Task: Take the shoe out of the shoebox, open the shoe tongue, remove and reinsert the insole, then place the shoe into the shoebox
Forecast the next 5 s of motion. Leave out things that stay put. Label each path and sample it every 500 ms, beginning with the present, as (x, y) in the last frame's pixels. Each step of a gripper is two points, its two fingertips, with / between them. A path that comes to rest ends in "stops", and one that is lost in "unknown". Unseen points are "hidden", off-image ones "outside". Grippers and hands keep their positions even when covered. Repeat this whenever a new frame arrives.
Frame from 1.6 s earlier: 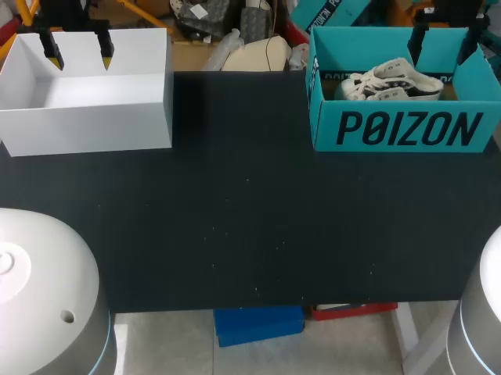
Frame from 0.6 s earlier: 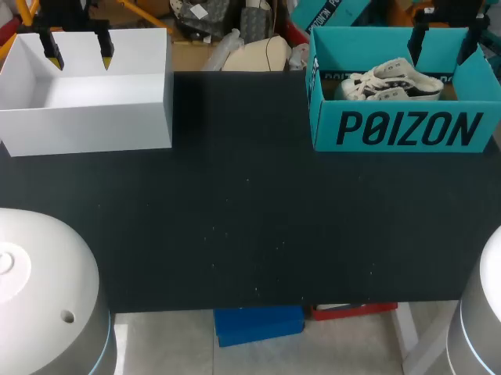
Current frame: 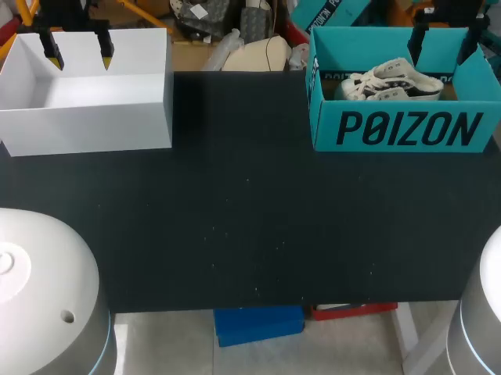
black and white canvas sneaker: (394, 109) (394, 109) (394, 109) (394, 109) (394, 109) (394, 109) (394, 109) (394, 109) (394, 109) (396, 106) (407, 90)
robot's right gripper: (415, 64)/(455, 64) (411, 68)/(447, 63) (419, 71)/(442, 55) (424, 73)/(431, 49) (404, 71)/(405, 55) (393, 83)/(390, 68) (393, 100)/(389, 86) (390, 109)/(387, 99) (388, 113)/(386, 104) (387, 116)/(385, 109) (390, 105)/(390, 104)

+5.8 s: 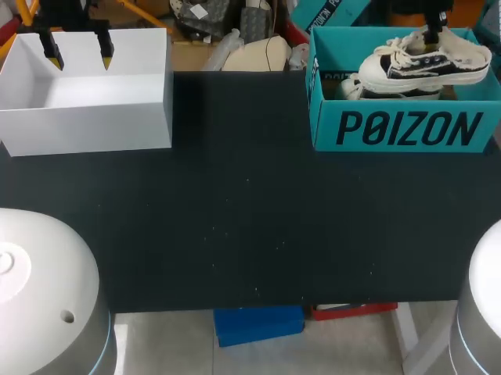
black and white canvas sneaker: (425, 64) (385, 57) (307, 98) (258, 151) (253, 167) (248, 184) (244, 197) stops
robot's right gripper: (427, 51)/(427, 51) (388, 38)/(388, 38) (308, 85)/(308, 85) (257, 142)/(257, 142) (249, 175)/(249, 174) (247, 183)/(247, 182) (250, 183)/(250, 174) (245, 180)/(244, 149) (269, 173)/(256, 140) (279, 174)/(266, 141) (280, 174)/(267, 141)

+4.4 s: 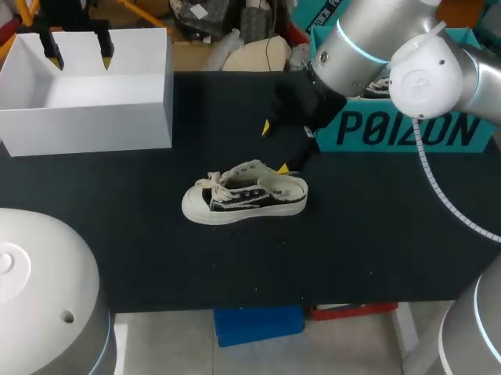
robot's right gripper: (278, 174)/(266, 141) (279, 174)/(267, 141) (284, 173)/(273, 139) (295, 189)/(285, 156) (297, 199)/(289, 167) (295, 202)/(287, 172) (290, 206)/(284, 176) (286, 211)/(279, 181) (283, 213)/(277, 184) stops

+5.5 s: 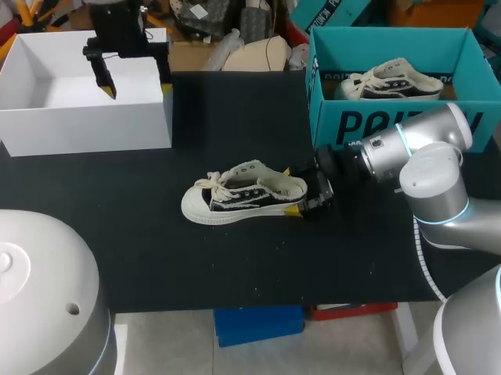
robot's left gripper: (117, 95)/(161, 93) (136, 108)/(182, 110) (136, 110)/(181, 112) (188, 140)/(233, 145) (220, 151)/(262, 159) (220, 150)/(262, 160) (235, 158)/(275, 168) (239, 160)/(278, 170) (240, 161)/(278, 171) (240, 172)/(276, 181) (234, 179)/(268, 190)

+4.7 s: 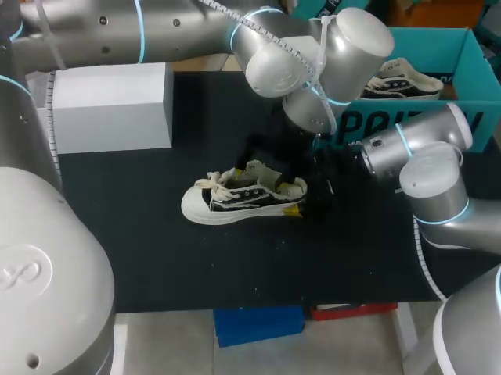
robot's left gripper: (238, 176)/(273, 186) (234, 181)/(263, 191) (243, 186)/(248, 187) (251, 178)/(252, 178) (238, 172)/(239, 172) (212, 176)/(213, 176) (195, 182)/(206, 184) (167, 189)/(204, 194) (159, 194)/(197, 198) (180, 162)/(219, 171) (232, 141)/(241, 145)

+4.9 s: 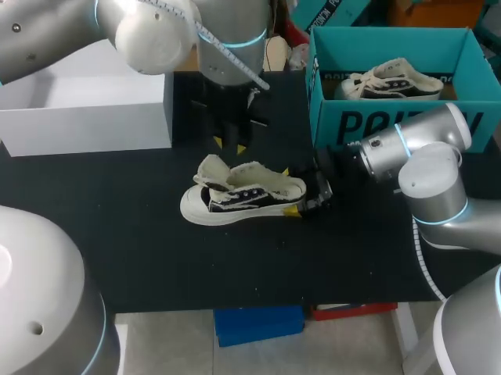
robot's left gripper: (223, 145)/(239, 151) (244, 140)/(244, 140) (245, 136)/(245, 136) (253, 142)/(253, 142) (254, 147)/(254, 147) (253, 155)/(253, 155) (255, 175)/(255, 175) (255, 181)/(255, 181) (251, 188)/(251, 188) (254, 201)/(254, 201) (256, 209)/(256, 209)

